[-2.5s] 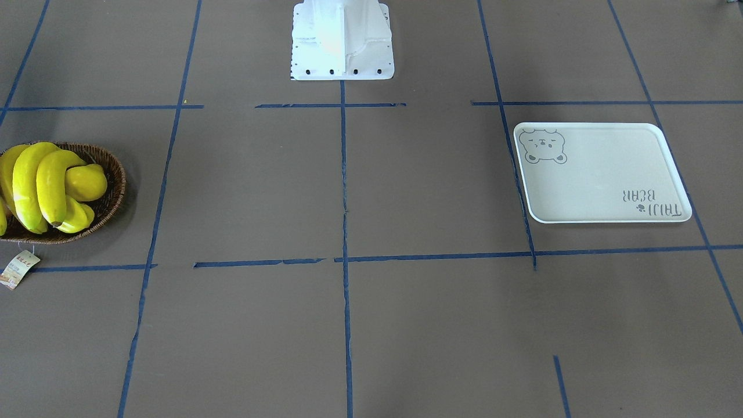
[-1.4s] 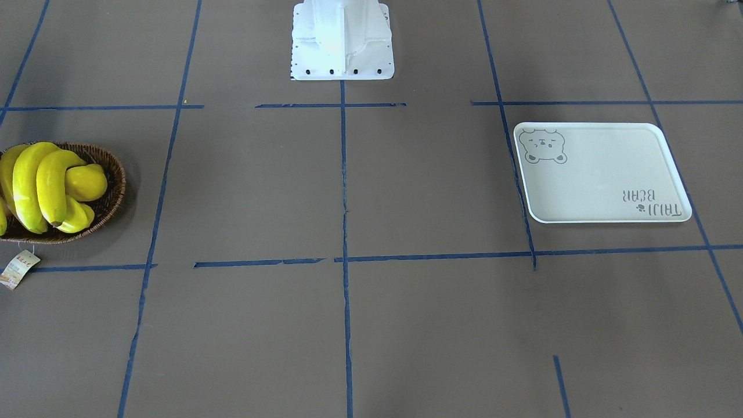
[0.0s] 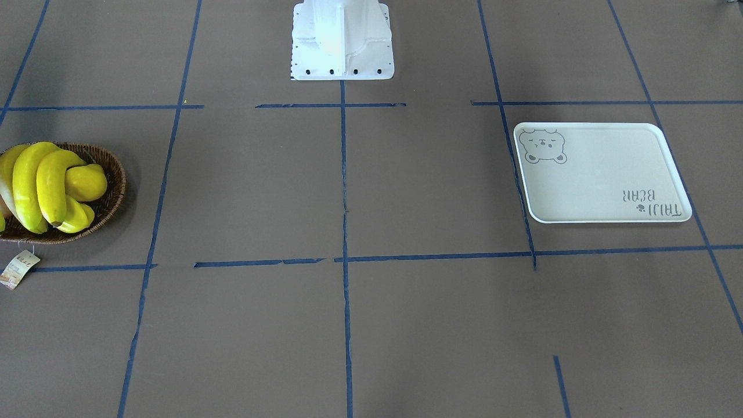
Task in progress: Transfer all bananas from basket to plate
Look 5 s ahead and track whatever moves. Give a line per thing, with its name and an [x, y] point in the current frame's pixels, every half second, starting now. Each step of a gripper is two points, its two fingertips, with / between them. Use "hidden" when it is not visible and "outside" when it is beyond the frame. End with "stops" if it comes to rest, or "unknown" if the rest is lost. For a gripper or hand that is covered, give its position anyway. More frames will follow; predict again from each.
yellow banana: [1, 218] [6, 219] [15, 220] [140, 206] [235, 190] [275, 167] [315, 144] [336, 131] [340, 125] [365, 129] [408, 140]
robot's left gripper: outside outside outside [732, 157]/[694, 151] [594, 176]/[560, 174] [464, 164]/[435, 164] [395, 146]/[369, 141] [362, 145]/[333, 139] [351, 148]/[327, 144] [342, 148]/[330, 146] [349, 152]/[337, 151]
robot's right gripper: outside outside [13, 179]/outside [155, 181]/[135, 190] [252, 148]/[233, 157] [317, 121]/[300, 132] [333, 108]/[316, 120] [340, 93]/[323, 106] [343, 89]/[326, 102] [348, 81]/[325, 100] [347, 65]/[309, 97]

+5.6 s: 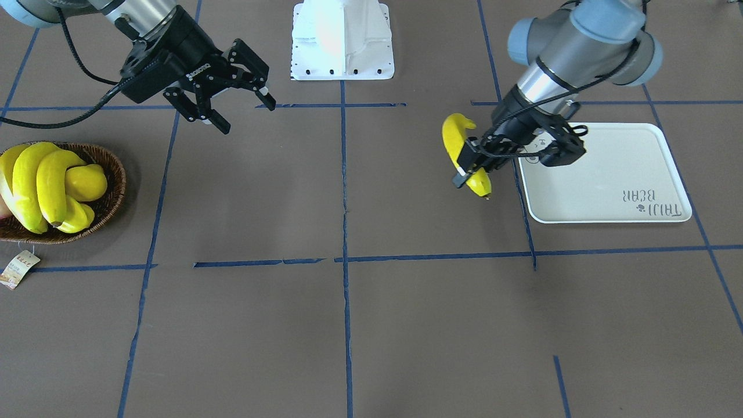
yellow banana: [462, 153] [585, 156] [621, 161] [646, 166] [657, 173] [647, 181] stops
robot's left gripper: [467, 182]/[456, 184] [596, 184]/[584, 186] [647, 176]/[634, 179] [667, 185]/[653, 188] [669, 194]/[655, 198] [674, 192]/[651, 198] [681, 185]/[644, 194] [681, 177]/[645, 184] stops
robot's right gripper: [273, 108]/[231, 130] [228, 137]/[184, 152] [205, 146]/[161, 160] [202, 146]/[157, 159] [197, 145]/[153, 158] [187, 146]/[143, 159] [118, 156]/[71, 166] [59, 158]/[8, 168] [45, 163]/outside [53, 163]/[2, 170] [50, 163]/[4, 168]

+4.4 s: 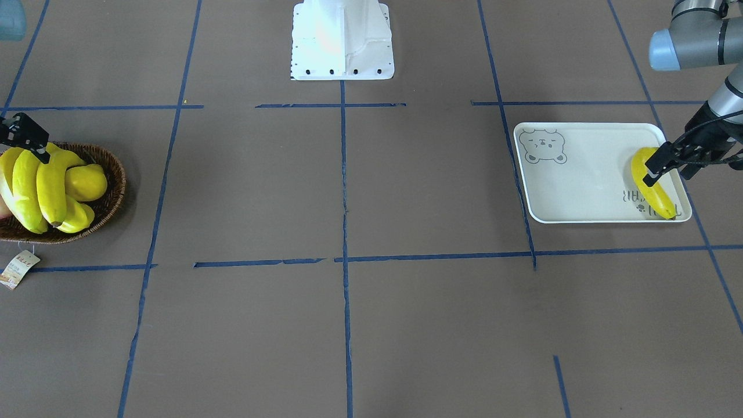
robot's right gripper: [46, 162]/outside [54, 164]/[5, 170] [44, 158]/outside [42, 157]/[2, 162] [44, 159]/[12, 163] stops

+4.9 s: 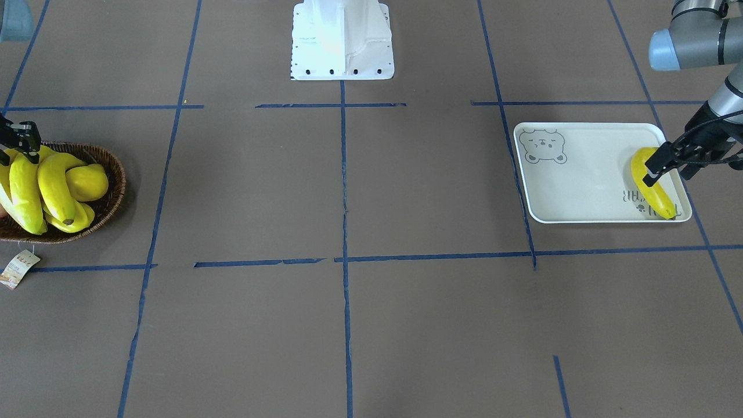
yellow banana: [26, 189] [22, 188] [19, 186] [36, 179] [77, 165] [128, 152] [214, 139] [301, 126] [333, 121] [339, 118] [343, 117]
robot's left gripper: [682, 178]/[647, 183] [682, 178]/[647, 183] [682, 178]/[647, 184] [682, 177]/[647, 183] [680, 181]/[645, 186] [638, 204]/[604, 208] [544, 194]/[519, 197] [449, 164]/[430, 164] [379, 139]/[356, 135] [356, 127]/[331, 121] [348, 127]/[327, 122]
robot's right gripper: [37, 162]/[11, 164] [40, 162]/[15, 165] [37, 163]/[17, 165] [20, 146]/outside [41, 125]/[18, 129] [148, 114]/[128, 122] [251, 102]/[232, 110] [321, 96]/[303, 104] [339, 88]/[323, 97] [342, 87]/[325, 95] [345, 84]/[328, 94]

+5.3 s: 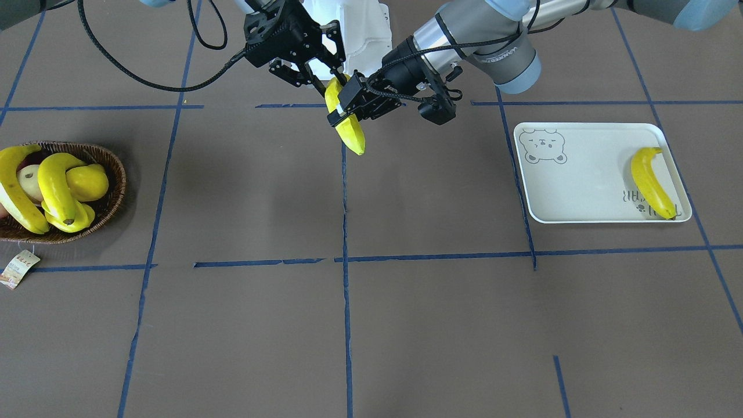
yellow banana: [345, 116] [388, 134] [430, 151] [501, 158] [582, 162] [624, 168] [626, 175] [629, 183] stops
robot's left gripper: [342, 125]/[331, 122] [345, 125]/[334, 122] [410, 157]/[398, 156] [524, 182]/[513, 184] [608, 175]/[596, 178] [634, 180]/[622, 185] [644, 177]/[619, 187] [627, 162]/[598, 169] [623, 158]/[593, 164] stops
robot's right gripper: [346, 84]/[328, 94] [353, 72]/[313, 95] [336, 77]/[294, 99] [295, 106]/[253, 122] [249, 132]/[203, 140] [240, 137]/[193, 143] [229, 138]/[182, 145] [170, 147]/[122, 153] [91, 150]/[38, 158] [70, 159]/[18, 167] [72, 164]/[23, 172]

